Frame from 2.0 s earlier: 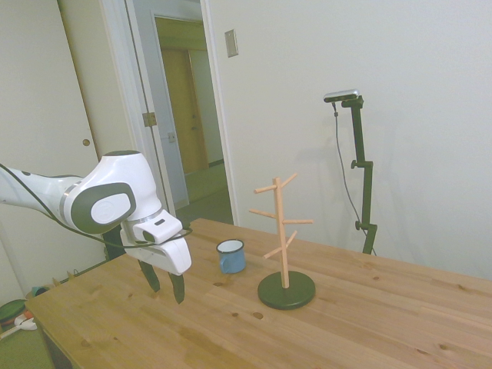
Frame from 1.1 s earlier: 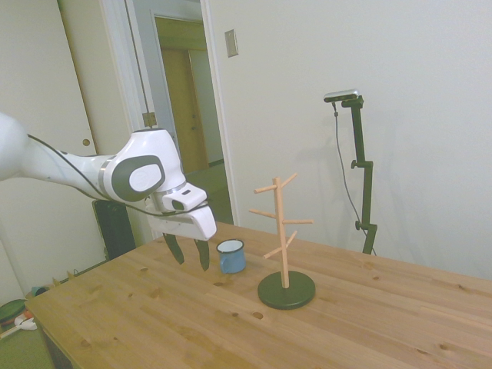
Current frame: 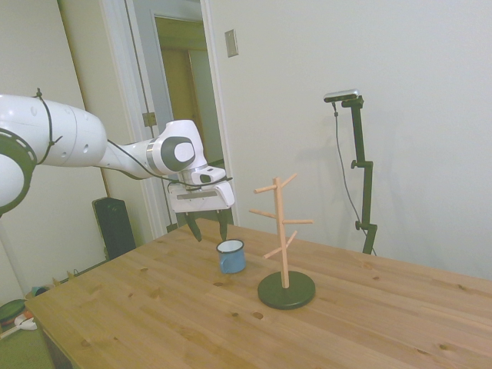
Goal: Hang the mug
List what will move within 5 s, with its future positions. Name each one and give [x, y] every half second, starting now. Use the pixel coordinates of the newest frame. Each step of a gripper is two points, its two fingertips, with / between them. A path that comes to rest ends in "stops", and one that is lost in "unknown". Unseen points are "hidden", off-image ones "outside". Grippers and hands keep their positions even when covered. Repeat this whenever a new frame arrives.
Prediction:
blue mug: [231, 257] [231, 257] [231, 257] [231, 257] [232, 257] [234, 258] [236, 260] [237, 260] [236, 256] [230, 237] [229, 214]
gripper: [223, 238]/[201, 238] [227, 238]/[206, 238] [229, 245]/[208, 246] [228, 247]/[207, 248] [228, 248]/[207, 249] [227, 248]/[215, 249] [225, 249]/[219, 250] [229, 251]/[223, 251] [226, 249]/[226, 249] [218, 229]/[218, 229] [217, 205]/[217, 205]

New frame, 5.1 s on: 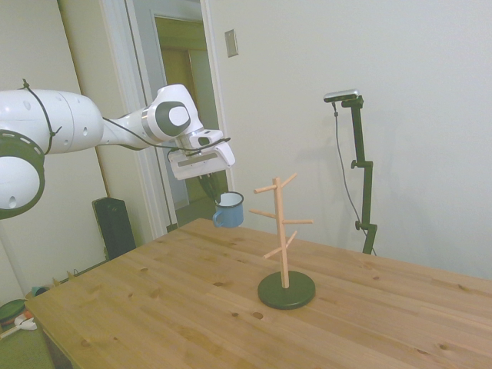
blue mug: [229, 210] [237, 205] [244, 199] [250, 197] [258, 198] [264, 205] [265, 220] [266, 235] [264, 239] stops
gripper: [218, 201]/[217, 201] [234, 194]/[233, 194] [236, 192]/[235, 192] [240, 186]/[239, 186] [244, 187]/[244, 187] [255, 189]/[255, 189] [257, 193]/[257, 193] [261, 198]/[261, 198] [271, 205]/[259, 204] [263, 205]/[240, 204] [230, 209]/[205, 208]

